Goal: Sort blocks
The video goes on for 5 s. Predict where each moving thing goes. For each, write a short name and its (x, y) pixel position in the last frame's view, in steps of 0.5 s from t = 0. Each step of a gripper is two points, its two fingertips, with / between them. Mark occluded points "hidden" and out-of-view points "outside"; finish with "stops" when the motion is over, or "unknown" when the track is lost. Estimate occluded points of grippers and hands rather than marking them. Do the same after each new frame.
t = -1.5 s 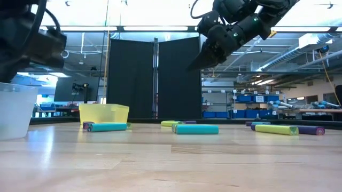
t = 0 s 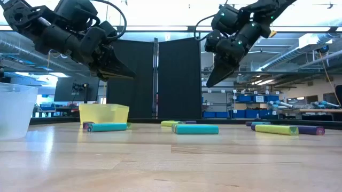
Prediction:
robot's left gripper: (135, 76)/(135, 76) (100, 83)/(100, 83) (83, 104)/(81, 104) (95, 111)/(81, 111) (95, 126)/(80, 128) (85, 131)/(77, 132) (105, 94)/(103, 94) (104, 103)/(107, 103) (105, 115)/(108, 115) (107, 112)/(114, 113) (134, 78)/(137, 75)
robot's right gripper: (207, 85)/(208, 86) (211, 82)/(211, 84) (213, 80)/(212, 83) (213, 82)/(212, 84) (214, 82)/(213, 84) (217, 84)/(215, 86) (218, 84)/(216, 86) (216, 84)/(215, 85) (216, 84)/(214, 85) (217, 84)/(215, 86) (220, 87)/(217, 91)

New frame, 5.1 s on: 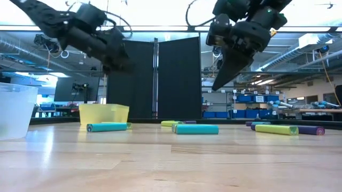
yellow-green block: (190, 128) (187, 127) (183, 126) (180, 127) stops
robot's left gripper: (137, 70)/(140, 66) (142, 55)/(143, 50) (142, 56)/(142, 51) (141, 59)/(142, 55) (141, 59)/(142, 55) (142, 58)/(142, 53) (142, 57)/(142, 52) (142, 58)/(142, 53) (141, 59)/(141, 54) (141, 61)/(140, 56) (140, 63)/(140, 58)
robot's right gripper: (216, 86)/(214, 90) (198, 103)/(197, 105) (205, 136)/(204, 135) (212, 130)/(210, 131) (273, 54)/(272, 63) outside outside outside (288, 72)/(300, 78) (274, 116)/(285, 114) (283, 135)/(294, 130)

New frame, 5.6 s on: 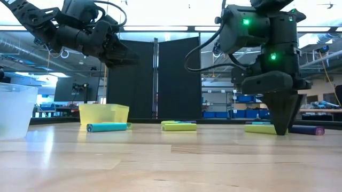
yellow-green block: (266, 129) (219, 89) (171, 49) (161, 33) (158, 29) (157, 23) (136, 14) (23, 28) hidden hidden hidden
robot's left gripper: (140, 63)/(140, 57) (144, 49)/(143, 41) (150, 44)/(148, 33) (160, 34)/(153, 17) (164, 22)/(157, 8) (160, 14)/(156, 7) (147, 3)/outside (32, 35)/(16, 23) outside outside outside
robot's right gripper: (284, 138)/(288, 136) (219, 95)/(223, 96) (175, 60)/(179, 61) (165, 46)/(169, 48) (162, 41)/(166, 43) (159, 36)/(164, 40) (169, 57)/(175, 58) (174, 69)/(174, 69) (172, 71)/(173, 71) stops

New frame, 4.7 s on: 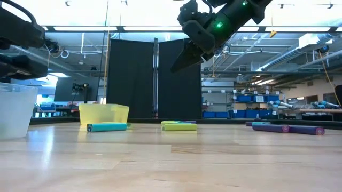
yellow-green block: (172, 124) (172, 124) (172, 124) (172, 124) (172, 124) (172, 124) (172, 124) (171, 124) (170, 124) (166, 105) (160, 77)
robot's left gripper: outside outside outside (95, 73)/(95, 73) (137, 56)/(137, 56) (137, 55)/(137, 55) (134, 56)/(134, 55) (134, 58)/(134, 58) (134, 59)/(134, 59) (133, 61)/(133, 61) (132, 67)/(133, 58)
robot's right gripper: (173, 72)/(173, 72) (173, 72)/(173, 72) (179, 61)/(179, 62) (183, 71)/(184, 71) (175, 100)/(177, 102) (171, 113)/(179, 114) (171, 111)/(178, 113) (175, 125)/(182, 126) (178, 127)/(181, 127) (175, 107)/(178, 107) (169, 77)/(172, 78)

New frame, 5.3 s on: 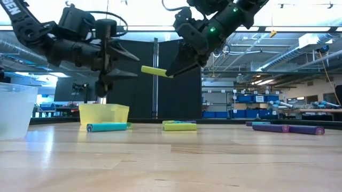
yellow-green block: (157, 72) (157, 72) (159, 68) (143, 53) (90, 44) (7, 44) hidden hidden hidden hidden hidden
translucent white bin: (15, 111) (15, 111) (15, 111) (15, 111) (15, 111) (15, 111) (15, 111) (14, 111) (10, 111) (6, 110) (5, 110)
robot's left gripper: (138, 76)/(140, 60) (152, 74)/(154, 58) (156, 72)/(156, 68) (150, 43)/(148, 38) (87, 51)/(85, 45) outside outside outside outside outside (58, 74)/(57, 73)
robot's right gripper: (168, 75)/(170, 76) (168, 75)/(170, 76) (170, 76)/(172, 77) (179, 76)/(182, 75) (180, 77)/(183, 76) (182, 81)/(185, 80) (182, 81)/(184, 81) (182, 81)/(184, 81) (182, 81)/(184, 81) (182, 81)/(184, 81) (175, 75)/(177, 76)

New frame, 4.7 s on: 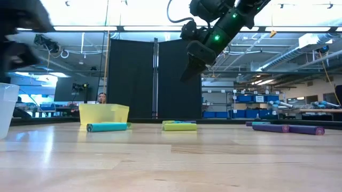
robot's left gripper: outside (86, 62)/(86, 62) (118, 61)/(118, 61) (131, 65)/(130, 65) (133, 68)/(133, 68) (132, 71)/(132, 71) (123, 81)/(123, 81) (110, 98)/(110, 98) (145, 80)/(145, 80) (140, 89)/(140, 89) (143, 87)/(143, 87)
robot's right gripper: (182, 81)/(184, 81) (173, 74)/(175, 74) (173, 73)/(175, 74) (174, 74)/(176, 75) (175, 73)/(178, 75) (192, 80)/(194, 82) (189, 76)/(190, 79) (194, 86)/(194, 89) (198, 99)/(197, 101) (192, 96)/(191, 98) (221, 107)/(222, 109)

